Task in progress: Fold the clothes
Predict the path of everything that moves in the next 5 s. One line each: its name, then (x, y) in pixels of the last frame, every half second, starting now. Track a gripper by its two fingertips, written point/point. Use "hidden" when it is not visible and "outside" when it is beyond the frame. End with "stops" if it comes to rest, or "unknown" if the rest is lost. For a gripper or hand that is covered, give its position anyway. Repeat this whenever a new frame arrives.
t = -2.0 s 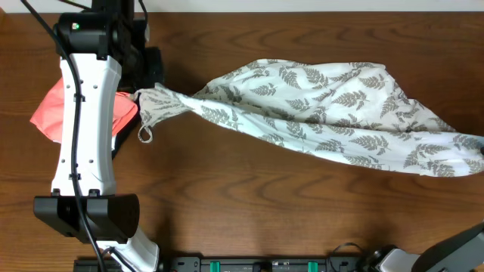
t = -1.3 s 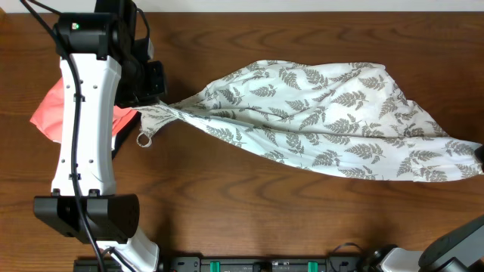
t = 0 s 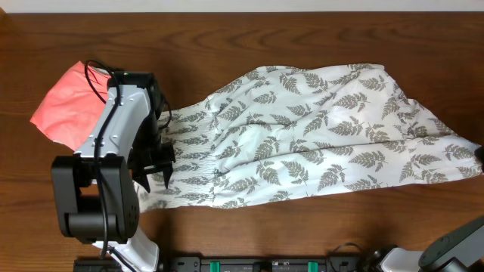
white fern-print dress: (299, 138) (299, 138) (299, 138) (299, 138) (299, 138) (299, 138) (299, 138) (307, 140) (334, 145) (331, 150) (331, 150)
robot's left gripper: (151, 191)/(166, 188) (150, 179)/(170, 174) (172, 106)/(184, 104) (207, 103)/(217, 105) (207, 106)/(217, 107) (208, 105)/(218, 107) (206, 110)/(217, 111) stops
robot's right gripper: outside outside (462, 116)/(479, 128) (400, 94)/(424, 102) (412, 76)/(439, 84) (389, 94)/(412, 104) (387, 94)/(406, 101) (400, 98)/(400, 98) (471, 102)/(471, 102) (461, 115)/(471, 122) (435, 51)/(459, 59)

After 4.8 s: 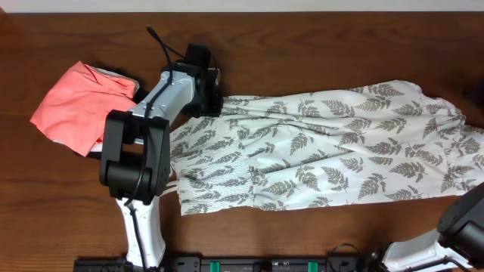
white fern-print dress: (331, 150) (331, 150) (331, 150) (327, 151) (311, 157) (308, 162) (306, 165) (306, 165) (308, 165) (319, 158) (334, 140)
robot's right gripper: (467, 80)/(482, 91) (396, 64)/(421, 71) (392, 93)/(401, 96) (415, 70)/(415, 70) (380, 140)/(386, 142) (382, 126)/(393, 128) (376, 139)/(390, 142) (375, 151)/(393, 156) (370, 156)/(384, 160) (413, 87)/(413, 87) (477, 52)/(477, 52)

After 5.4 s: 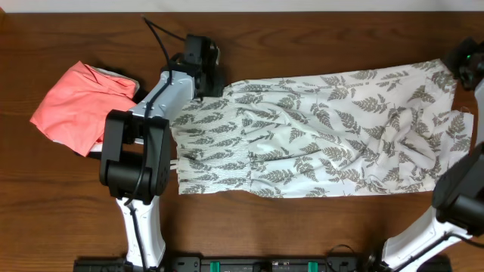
white fern-print dress: (328, 134) (328, 133) (330, 132) (334, 133) (332, 115) (327, 115) (326, 116) (326, 116) (337, 123) (351, 132) (354, 134)
robot's left gripper: (209, 83)/(218, 84) (207, 98)/(214, 99) (216, 102)/(223, 103) (218, 99)/(225, 100) (199, 74)/(206, 74) (184, 79)/(191, 78) (192, 78)/(199, 78) (214, 101)/(220, 101) (214, 109)/(220, 109) (213, 111)/(219, 111) (213, 114)/(219, 114)
robot's right gripper: (454, 59)/(454, 59) (442, 46)/(442, 46) (457, 53)/(457, 53) (462, 56)/(462, 56) (451, 41)/(452, 42) (433, 56)/(449, 66) (471, 116)/(477, 120) (443, 142)/(443, 142) (441, 166)/(443, 167) (473, 219)/(475, 222) outside

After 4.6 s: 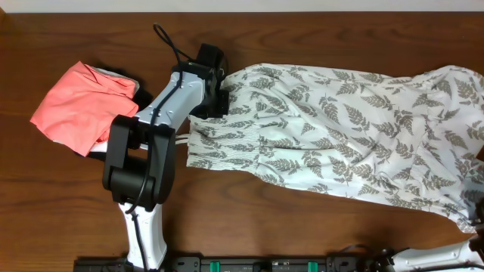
white fern-print dress: (354, 134) (354, 134) (354, 134) (352, 133) (341, 130) (328, 128) (331, 126) (335, 125) (337, 123) (337, 123) (340, 120)
robot's left gripper: (213, 112)/(219, 112) (212, 114)/(218, 115) (216, 119)/(221, 120) (207, 115)/(212, 115) (192, 110)/(197, 109) (183, 109)/(188, 108) stops
robot's right gripper: (475, 220)/(476, 224) outside (467, 105)/(467, 105) (455, 110)/(456, 110) (458, 109)/(459, 110) (445, 117)/(445, 117) (451, 87)/(452, 87) (466, 68)/(475, 73) (473, 67)/(482, 73) (414, 79)/(420, 82) (403, 59)/(413, 62)

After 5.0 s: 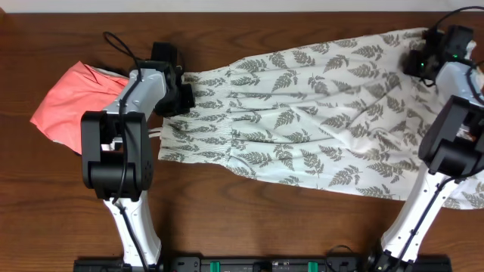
robot's right gripper: (403, 59)/(413, 62) (392, 42)/(408, 48) (480, 76)/outside (473, 123)/outside (452, 121)/(461, 127) (430, 100)/(431, 101) (387, 92)/(395, 95) (461, 107)/(473, 116) (442, 117)/(454, 126) (439, 115)/(443, 117) (464, 112)/(464, 112)

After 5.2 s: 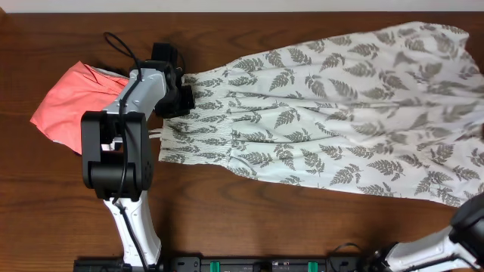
white fern-print dress: (345, 117) (344, 118) (344, 120) (339, 122) stops
coral-topped stack of folded clothes: (86, 108) (86, 108) (86, 108) (86, 108) (86, 108) (86, 108) (86, 108) (80, 108) (65, 107) (54, 106) (53, 106)
robot's left gripper: (184, 113)/(187, 113) (184, 114)/(187, 113) (184, 114)/(186, 114) (184, 124)/(186, 124) (198, 105)/(203, 105) (217, 122)/(222, 122) (157, 115)/(163, 114) (143, 125)/(149, 124) (113, 121)/(119, 119) (108, 122)/(115, 119) (158, 96)/(165, 96)
robot's right gripper: outside outside (466, 133)/(469, 136) (422, 121)/(425, 122) (398, 113)/(402, 115) stops

